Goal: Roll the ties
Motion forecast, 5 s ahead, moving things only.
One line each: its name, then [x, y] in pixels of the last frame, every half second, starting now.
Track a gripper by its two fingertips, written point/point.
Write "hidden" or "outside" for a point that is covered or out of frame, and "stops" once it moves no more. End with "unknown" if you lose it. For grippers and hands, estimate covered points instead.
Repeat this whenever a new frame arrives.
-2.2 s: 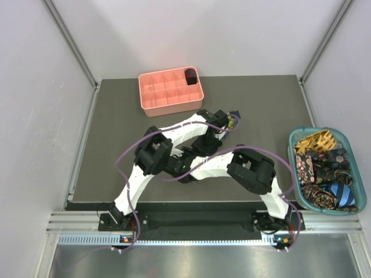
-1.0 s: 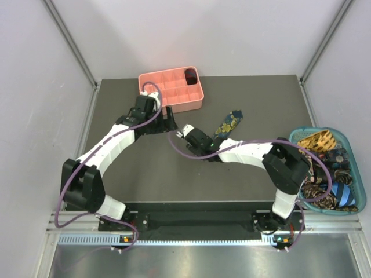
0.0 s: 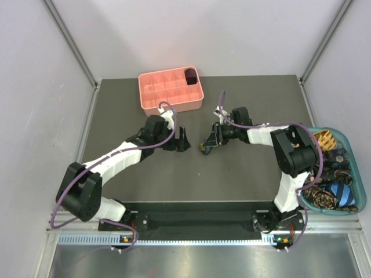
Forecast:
navy and yellow floral tie: [219, 135] [219, 135] [218, 136] [217, 137] [216, 137] [215, 138] [215, 138] [214, 138] [214, 138] [212, 138] [209, 140]
robot's left gripper: [175, 144]/[190, 146] [185, 143]/[200, 151] [194, 144]/[207, 154] [199, 146]/[210, 155] [197, 149]/[207, 157] [199, 148]/[207, 155] [200, 146]/[209, 154] [201, 147]/[208, 152] [201, 148]/[208, 152] [201, 149]/[207, 153] [198, 151]/[204, 155]
robot's right gripper: [203, 147]/[206, 146] [201, 150]/[202, 150] [200, 149]/[202, 150] [200, 149]/[202, 150] [201, 148]/[203, 149] [204, 146]/[206, 147] [205, 146]/[206, 147] [203, 145]/[204, 146] [204, 144]/[207, 145] [206, 140]/[210, 141] [214, 131]/[218, 132]

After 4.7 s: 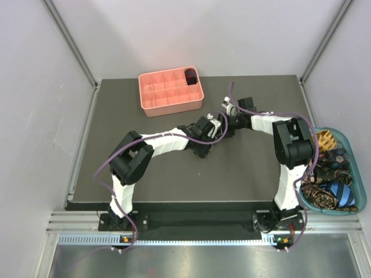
robot's left gripper: [199, 150]/[206, 154] [195, 154]/[202, 158] [196, 154]/[202, 159] [196, 155]/[202, 159] [195, 155]/[201, 160] [195, 155]/[201, 160] [195, 155]/[201, 160] [195, 155]/[201, 160] [192, 152]/[204, 161] [193, 147]/[207, 157] [197, 145]/[209, 154]
robot's right gripper: [209, 136]/[213, 137] [220, 140]/[225, 140] [211, 167]/[217, 164] [199, 176]/[207, 169] [188, 173]/[195, 161] [193, 163]/[197, 151] [195, 159]/[198, 149] [196, 156]/[199, 149] [196, 155]/[199, 150] stops

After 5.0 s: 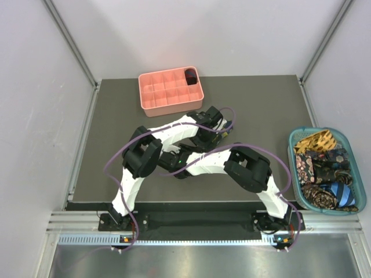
robot's left gripper: [197, 145]/[208, 154] [201, 150]/[206, 154] [201, 151]/[206, 155] [197, 145]/[210, 155] [178, 114]/[197, 117] [156, 120]/[174, 117] [156, 130]/[173, 127] [182, 136]/[198, 141] [192, 137]/[206, 147] [202, 135]/[214, 147] [210, 137]/[216, 144]
robot's right gripper: [198, 153]/[201, 148] [198, 155]/[201, 147] [200, 154]/[203, 147] [201, 152]/[203, 147] [203, 151]/[206, 146] [205, 148]/[209, 143] [208, 143]/[212, 140] [211, 140]/[215, 139] stops

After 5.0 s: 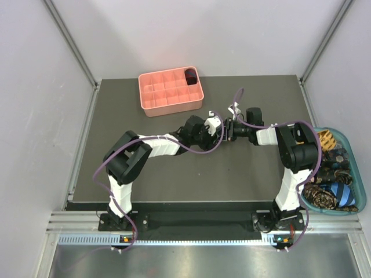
navy and yellow floral tie: [217, 138] [214, 143] [211, 148] [209, 149] [209, 149] [209, 149] [209, 149] [209, 149] [211, 148] stops
robot's left gripper: [209, 137]/[216, 144] [206, 145]/[211, 151] [200, 151]/[206, 157] [202, 150]/[208, 155] [202, 149]/[208, 153] [202, 149]/[208, 153] [202, 149]/[208, 153] [202, 149]/[208, 153] [202, 149]/[208, 153] [202, 149]/[208, 153] [196, 148]/[209, 157]
robot's right gripper: [211, 140]/[213, 140] [207, 146]/[209, 146] [203, 151]/[205, 151] [209, 148]/[213, 148] [225, 145]/[231, 145] [220, 154]/[226, 152] [199, 174]/[209, 163] [194, 167]/[201, 153] [200, 157]/[205, 144] [203, 155]/[206, 146] [203, 154]/[206, 147]

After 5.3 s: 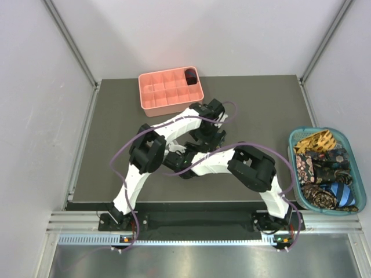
navy and yellow floral tie: [213, 147] [213, 147] [213, 147] [213, 147] [214, 147] [214, 147] [214, 147] [219, 135] [225, 123] [218, 109] [210, 102]
pink compartment tray: [171, 92] [171, 92] [171, 92] [171, 92] [171, 95] [170, 99] [170, 105] [173, 112] [177, 120] stops
rolled dark striped tie: [191, 76] [191, 76] [191, 76] [191, 76] [192, 81] [193, 85] [193, 91] [196, 98] [199, 104] stops
robot's left gripper: [197, 141]/[212, 150] [176, 102]/[195, 103] [154, 105]/[172, 100] [156, 103]/[172, 101] [166, 103]/[166, 103] [165, 110]/[165, 110] [165, 116]/[165, 116] [167, 121]/[167, 121] [171, 132]/[175, 131] [168, 125]/[182, 122] [137, 113]/[152, 108]
robot's right gripper: [203, 154]/[207, 147] [204, 152]/[210, 145] [207, 146]/[215, 142] [209, 144]/[216, 141] [209, 143]/[217, 140] [209, 143]/[217, 140] [209, 142]/[217, 140] [220, 140]/[229, 138] [226, 118]/[235, 117] [220, 103]/[229, 101] [209, 95]/[218, 93]

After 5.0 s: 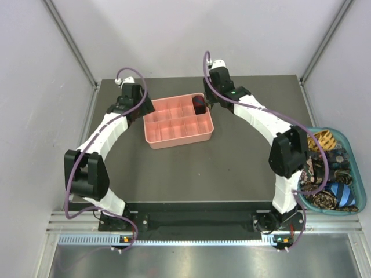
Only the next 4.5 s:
navy and yellow floral tie: [210, 102] [198, 106] [188, 109] [187, 110] [186, 109] [187, 109] hidden hidden hidden [197, 114]
pink compartment tray: [177, 121] [177, 121] [177, 121] [177, 121] [178, 121] [179, 122] [182, 123] [186, 125] stops
robot's left gripper: [136, 113]/[151, 108] [133, 120]/[147, 114] [134, 120]/[148, 115] [135, 121]/[148, 116] [137, 121]/[150, 116] [140, 123]/[152, 119] [144, 124]/[155, 121] [145, 124]/[156, 121] [143, 118]/[155, 115] [138, 126]/[156, 121]
robot's right gripper: [208, 95]/[216, 93] [192, 100]/[200, 98] [183, 105]/[191, 103] [182, 106]/[190, 105] [184, 107]/[192, 106] [186, 109]/[193, 108] [188, 112]/[195, 110] [188, 113]/[200, 110] [189, 115]/[204, 111] [205, 121]/[225, 113]

